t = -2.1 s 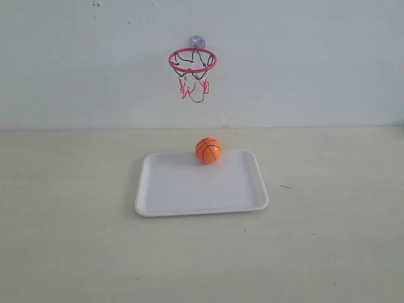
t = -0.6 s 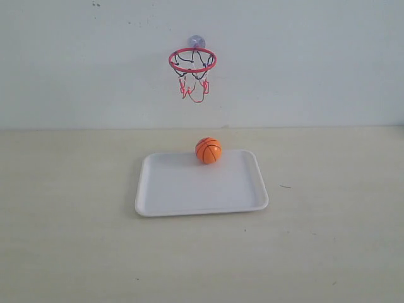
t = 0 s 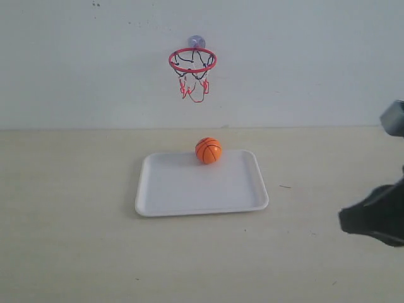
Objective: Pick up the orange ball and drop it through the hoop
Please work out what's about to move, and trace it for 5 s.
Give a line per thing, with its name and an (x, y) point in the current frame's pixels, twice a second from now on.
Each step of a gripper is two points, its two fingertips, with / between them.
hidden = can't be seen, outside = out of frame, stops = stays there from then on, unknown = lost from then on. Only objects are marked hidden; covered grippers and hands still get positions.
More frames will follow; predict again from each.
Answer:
orange toy basketball: (208, 150) (208, 150) (208, 150) (208, 150) (206, 151) (200, 146) (196, 131) (197, 128) (207, 138) (213, 65) (203, 38)
robot's right gripper: (346, 217)/(347, 217) (257, 145)/(281, 145) (192, 127)/(221, 125) (188, 134)/(217, 132) (190, 145)/(218, 143) (188, 154)/(216, 150) (189, 151)/(210, 148) (183, 126)/(205, 125) (195, 139)/(218, 136) (199, 55)/(226, 53) (190, 31)/(216, 34)

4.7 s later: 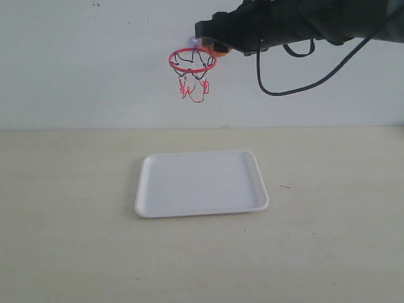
orange toy basketball: (217, 42) (194, 35) (191, 31) (192, 34) (194, 33) (194, 32) (190, 67) (158, 119) (102, 130) (62, 132) (28, 135)
robot's right gripper: (203, 39)/(231, 40) (181, 23)/(206, 28) (179, 32)/(204, 33) (181, 36)/(205, 36) (184, 34)/(208, 34) (183, 34)/(208, 34) (181, 33)/(212, 32) (179, 37)/(210, 36) (231, 57)/(231, 57) (260, 47)/(260, 47) (319, 134)/(319, 134)

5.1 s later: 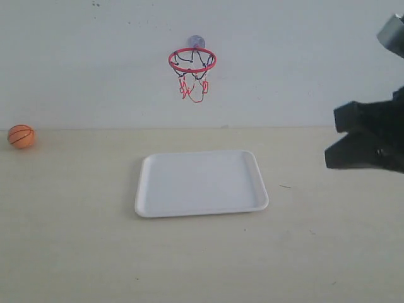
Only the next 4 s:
orange toy basketball: (21, 136) (9, 143) (1, 147) hidden hidden hidden hidden hidden hidden
robot's right gripper: (327, 154)/(328, 154) (336, 194)/(337, 194) (338, 185)/(338, 185) (344, 162)/(344, 162) (384, 149)/(384, 149) outside outside outside outside

